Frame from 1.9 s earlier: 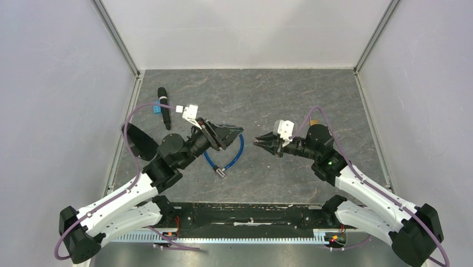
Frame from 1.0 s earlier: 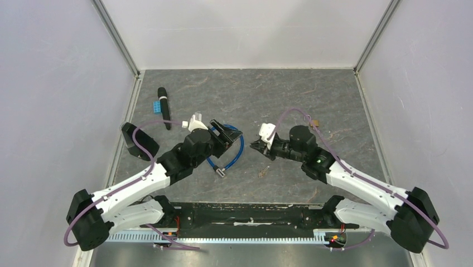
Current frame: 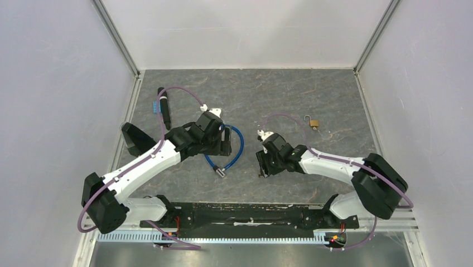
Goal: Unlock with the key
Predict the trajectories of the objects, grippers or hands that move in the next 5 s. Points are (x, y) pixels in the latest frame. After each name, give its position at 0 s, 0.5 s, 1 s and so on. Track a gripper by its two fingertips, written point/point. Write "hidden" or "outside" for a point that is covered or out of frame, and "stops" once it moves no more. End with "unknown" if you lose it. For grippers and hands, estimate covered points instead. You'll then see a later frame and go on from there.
small silver keys: (264, 172) (255, 172) (253, 172) (249, 172) (248, 173) hidden hidden hidden hidden hidden hidden
robot's left gripper: (212, 149)/(230, 150) (202, 149)/(220, 149) (199, 150)/(217, 149) (191, 146)/(210, 144) (189, 145)/(207, 143) (190, 146)/(208, 143) (191, 146)/(209, 143) (190, 146)/(207, 144) (187, 147)/(205, 144) (193, 150)/(210, 146) (208, 153)/(221, 146)
robot's right gripper: (262, 173)/(271, 169) (253, 169)/(257, 166) (254, 169)/(260, 160) (244, 169)/(250, 162) (242, 174)/(248, 167) (245, 187)/(248, 180) (254, 188)/(258, 178) (252, 186)/(252, 173) (252, 183)/(251, 178) (252, 175)/(252, 175) (253, 167)/(253, 167)

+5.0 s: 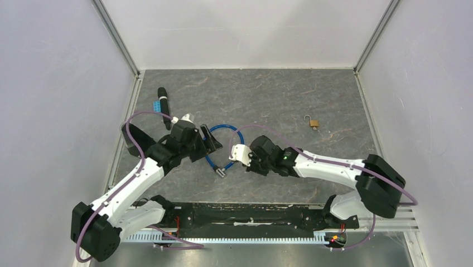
small silver keys: hidden hidden hidden hidden (240, 144) (242, 140) (248, 141) stops
robot's left gripper: (207, 153)/(221, 146) (228, 156)/(238, 145) (240, 155)/(245, 147) (244, 150)/(244, 150) (240, 145)/(240, 145) (240, 131)/(240, 131) (248, 134)/(248, 134) (251, 136)/(251, 136) (250, 133)/(250, 133) (250, 134)/(250, 134) (227, 139)/(241, 132)
robot's right gripper: (253, 167)/(253, 167) (248, 156)/(248, 156) (248, 154)/(248, 154) (247, 154)/(247, 154) (247, 159)/(256, 143) (248, 156)/(260, 135) (245, 149)/(255, 130) (247, 144)/(251, 136) (248, 144)/(251, 137) (249, 142)/(251, 138) (251, 145)/(252, 141)

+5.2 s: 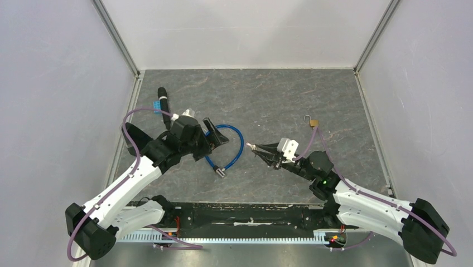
blue cable lock: (223, 150) (223, 150) (223, 150) (224, 150) (226, 148) (229, 142) (234, 139) (238, 140) stops
small silver keys: (251, 146) (253, 149) (254, 150) (254, 150) (253, 153) (248, 162) (245, 168) stops
robot's left gripper: (212, 150)/(227, 140) (197, 172)/(211, 161) (206, 171)/(219, 160) (216, 173)/(224, 165) (219, 173)/(222, 169) (220, 157)/(223, 153) (224, 155)/(227, 151) (231, 160)/(234, 156) (234, 161)/(237, 157) stops
robot's right gripper: (252, 149)/(254, 145) (254, 152)/(256, 149) (255, 153)/(257, 150) (256, 153)/(257, 149) (255, 153)/(257, 150) (248, 167)/(249, 163) (244, 170)/(246, 167) (247, 170)/(249, 167) stops

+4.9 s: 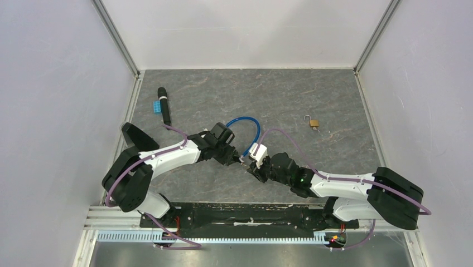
small silver keys: (246, 165) (246, 165) (247, 165) (248, 164) (249, 164) (249, 164) (250, 164) (249, 164) (251, 163) (257, 164) (259, 165)
robot's left gripper: (236, 160)/(238, 156) (236, 160)/(239, 156) (236, 160)/(239, 156) (238, 160)/(240, 156) (238, 160)/(241, 156) (239, 159)/(241, 155) (239, 158)/(242, 154) (238, 160)/(241, 156) (244, 161)/(247, 157) (249, 163)/(252, 159) (250, 161)/(252, 157)
robot's right gripper: (248, 168)/(249, 165) (248, 168)/(250, 165) (248, 168)/(250, 165) (249, 167)/(251, 164) (249, 167)/(251, 164) (249, 166)/(251, 164) (250, 166)/(252, 163) (248, 167)/(250, 164) (256, 167)/(258, 165) (261, 170)/(263, 167) (261, 168)/(262, 166)

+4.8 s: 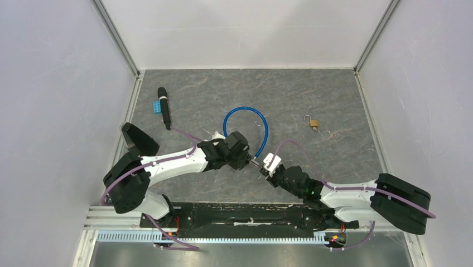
blue cable lock: (245, 134) (246, 133) (247, 134) (247, 134) (247, 136) (252, 141) stops
robot's left gripper: (249, 162)/(252, 158) (249, 161)/(252, 157) (247, 160)/(250, 156) (248, 156)/(251, 153) (250, 172)/(258, 161) (242, 176)/(253, 160) (226, 166)/(235, 149) (225, 167)/(235, 152) stops
robot's right gripper: (260, 169)/(262, 166) (259, 168)/(261, 165) (253, 165)/(254, 162) (257, 161)/(259, 159) (256, 163)/(258, 161) (252, 162)/(258, 154) (246, 164)/(255, 154) (247, 167)/(254, 158) (247, 163)/(255, 155) (251, 169)/(258, 161) (253, 166)/(254, 164)

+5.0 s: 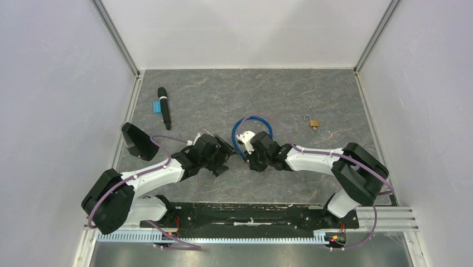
blue cable lock: (253, 142) (241, 142) (239, 142) (236, 136) (234, 124) (234, 119) (234, 118) (230, 122) (226, 126) (223, 130) (223, 129)
small silver keys: hidden (248, 164) (247, 164) (249, 160) (253, 151) (253, 148) (253, 148) (250, 150) (246, 152) stops
robot's left gripper: (228, 166)/(239, 152) (238, 168)/(248, 153) (247, 163)/(253, 153) (250, 158)/(252, 154) (248, 141)/(249, 138) (248, 137)/(250, 134) (248, 136)/(250, 133) (248, 134)/(249, 131) (245, 135)/(246, 132) (238, 144)/(241, 141) (239, 144)/(241, 140)
robot's right gripper: (253, 165)/(254, 164) (247, 163)/(248, 161) (245, 165)/(246, 162) (245, 164)/(248, 160) (250, 155)/(256, 145) (250, 154)/(255, 145) (250, 150)/(252, 146) (249, 147)/(251, 144) (244, 151)/(250, 141) (248, 155)/(253, 144) (241, 158)/(245, 149)

